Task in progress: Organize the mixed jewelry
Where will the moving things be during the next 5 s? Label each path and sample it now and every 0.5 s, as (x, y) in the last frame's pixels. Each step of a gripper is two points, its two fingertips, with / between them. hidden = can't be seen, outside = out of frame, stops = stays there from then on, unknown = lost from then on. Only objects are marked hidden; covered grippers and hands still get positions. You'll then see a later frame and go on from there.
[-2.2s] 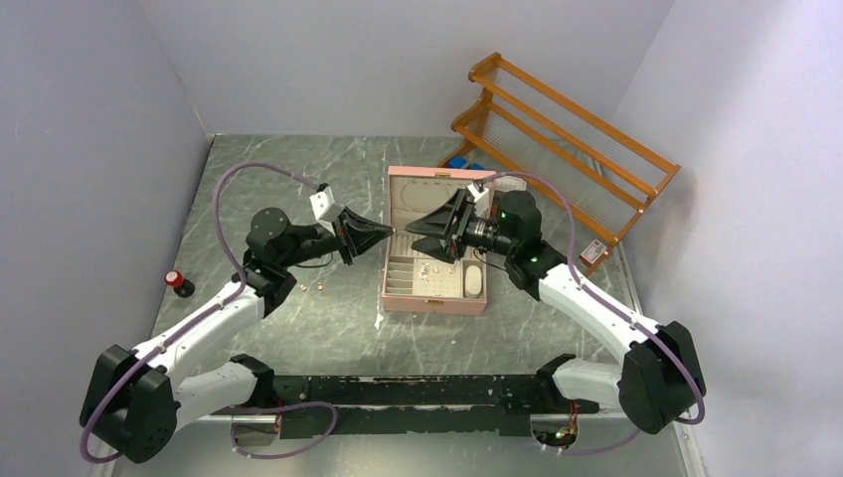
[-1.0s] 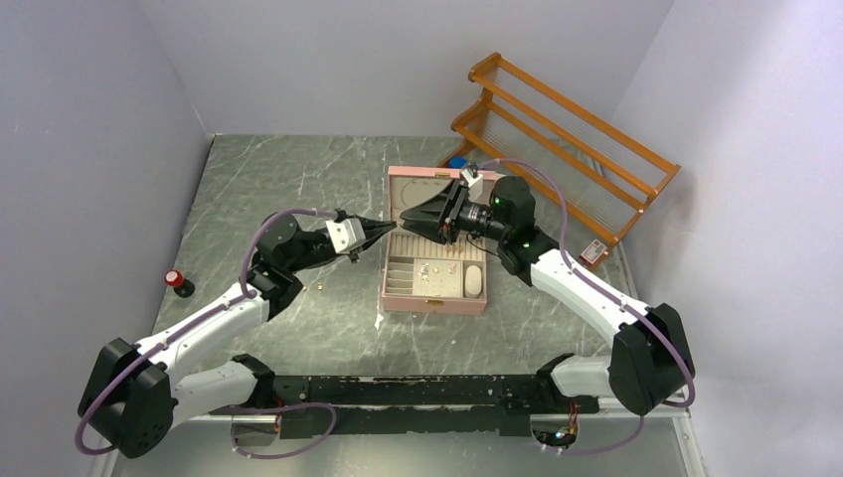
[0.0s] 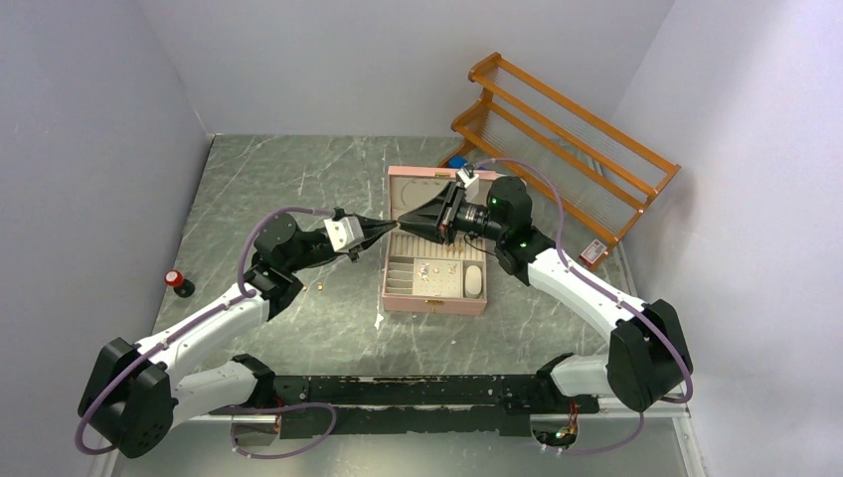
small gold earring: (398, 223) (398, 223) (397, 223) (401, 230) (414, 250) (428, 270) (433, 279) stops
robot's left gripper: (397, 223)/(397, 224) (397, 224)/(398, 225) (397, 224)/(398, 225) (393, 217)/(401, 238) (362, 215)/(382, 238) (347, 233)/(378, 242) (349, 241)/(379, 249) stops
robot's right gripper: (399, 219)/(400, 224) (398, 217)/(400, 225) (398, 221)/(399, 224) (401, 221)/(402, 223) (429, 237)/(431, 238) (442, 266)/(445, 267) (438, 277)/(440, 277) (437, 276)/(439, 277) stops

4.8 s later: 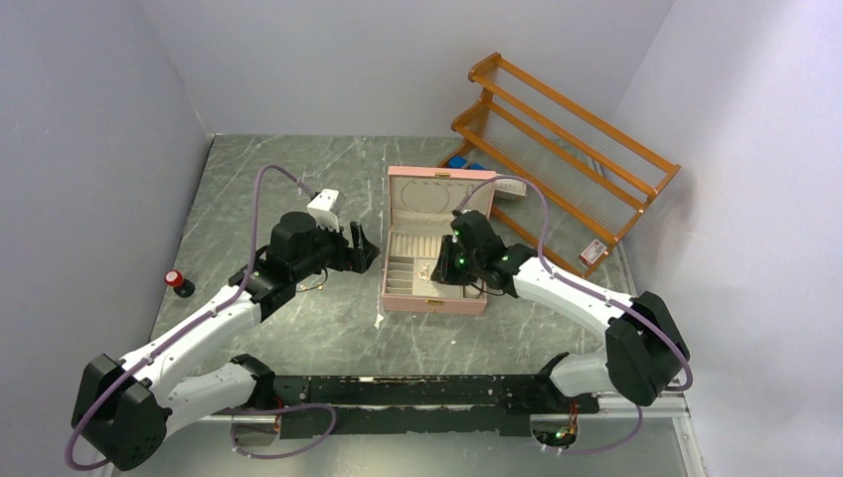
small gold earring: (320, 286) (320, 286) hidden hidden hidden hidden (369, 261) (391, 247) (390, 255) stops
robot's left gripper: (349, 242)/(379, 249) (343, 250)/(374, 251) (314, 281)/(334, 274) (315, 289)/(325, 285) (317, 285)/(322, 283) (319, 285)/(320, 285) (349, 268)/(349, 268) (390, 245)/(390, 246) (388, 258)/(388, 258) stops
robot's right gripper: (433, 277)/(439, 277) (433, 267)/(445, 268) (434, 255)/(445, 256) (434, 258)/(443, 258) (435, 258)/(443, 259) (435, 260)/(442, 260) (429, 259)/(437, 259) (406, 247)/(415, 247) (406, 241)/(411, 236) (392, 250)/(396, 243) (387, 254)/(390, 248)

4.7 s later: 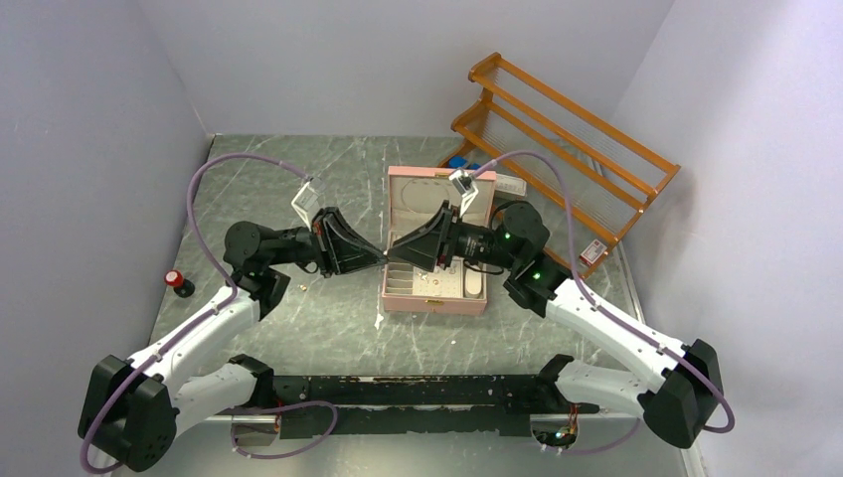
small gold earring: (387, 258) (386, 258) (386, 257) (389, 248) (407, 249) hidden hidden hidden hidden hidden hidden
robot's left gripper: (387, 258)/(387, 258) (388, 258)/(388, 258) (388, 258)/(388, 259) (389, 250)/(388, 267) (381, 241)/(389, 257) (351, 241)/(374, 246) (348, 248)/(372, 251) stops
robot's right gripper: (388, 251)/(392, 244) (386, 255)/(389, 249) (387, 253)/(388, 251) (390, 246)/(391, 245) (407, 247)/(409, 246) (443, 260)/(446, 260) (446, 268)/(449, 268) (443, 263)/(445, 263) stops

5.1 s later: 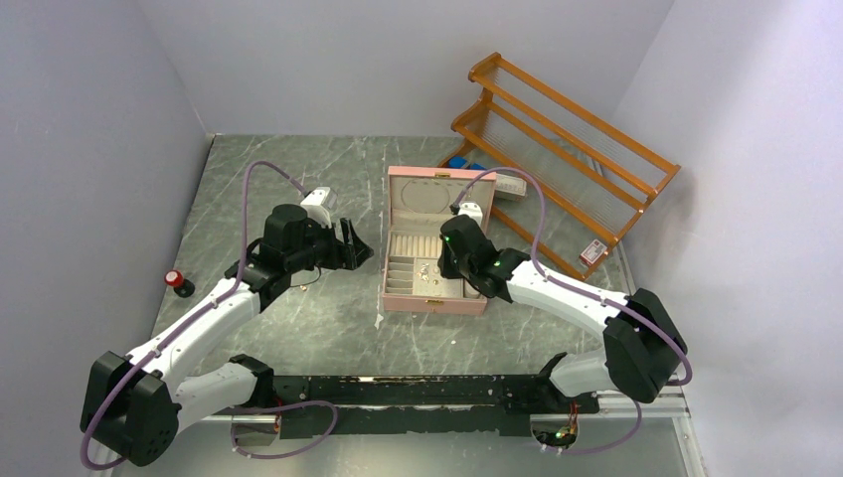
robot's left gripper: (348, 247)/(371, 250) (348, 247)/(371, 250) (348, 247)/(371, 250) (347, 247)/(372, 250) (347, 247)/(372, 250) (346, 248)/(370, 251) (329, 250)/(356, 249) (291, 285)/(316, 276) (295, 294)/(304, 290) (295, 287)/(305, 283) (299, 289)/(301, 288)

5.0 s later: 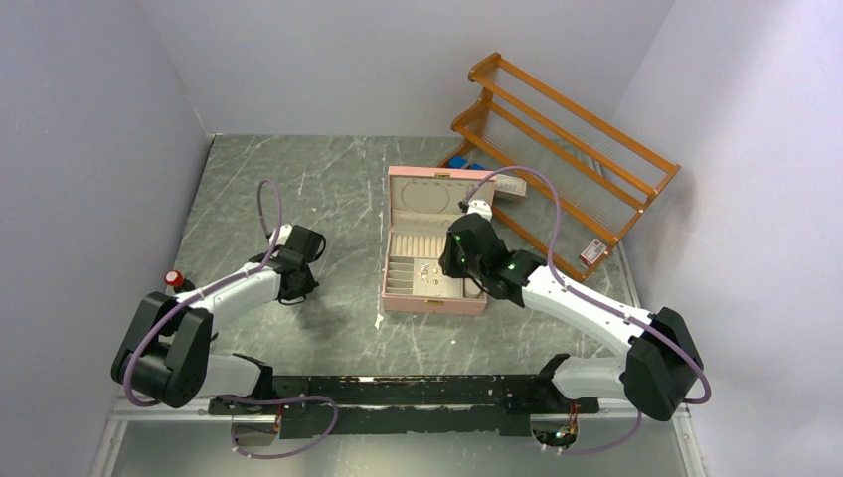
robot's left gripper: (299, 289)/(301, 288) (297, 288)/(304, 286) (298, 287)/(302, 285) (299, 286)/(302, 285) (302, 285)/(302, 285) (323, 260)/(324, 260) (367, 230)/(367, 230) (376, 222)/(377, 222) stops
robot's right gripper: (441, 260)/(446, 260) (441, 260)/(446, 261) (441, 261)/(445, 261) (440, 262)/(445, 262) (441, 263)/(445, 263) (432, 254)/(441, 255) (394, 241)/(409, 244) (382, 229)/(389, 232) (382, 222)/(386, 224) stops

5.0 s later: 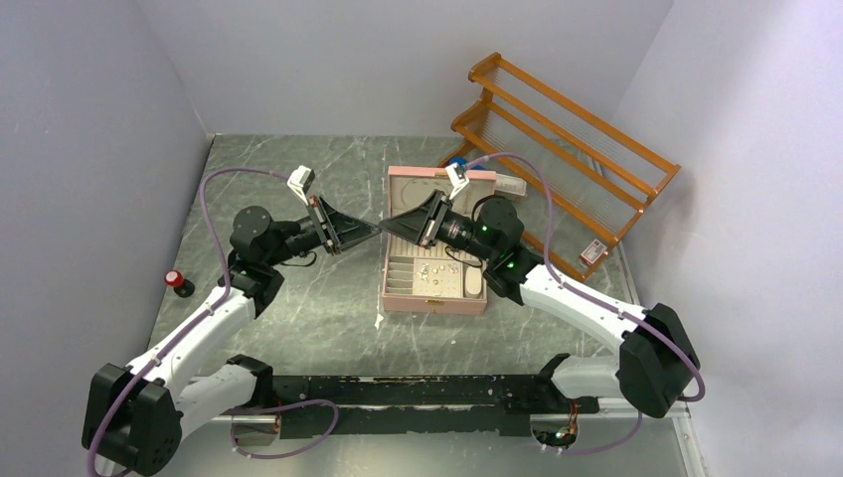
small gold earring: (379, 227) (379, 225) (381, 224) (406, 239) hidden hidden hidden hidden hidden hidden hidden
robot's left gripper: (379, 228)/(379, 228) (379, 228)/(379, 228) (379, 230)/(379, 227) (358, 232)/(373, 226) (340, 234)/(366, 233) stops
robot's right gripper: (380, 223)/(382, 223) (381, 222)/(383, 223) (384, 222)/(384, 222) (411, 239)/(413, 239) (451, 269)/(453, 269) (447, 273)/(449, 273) stops

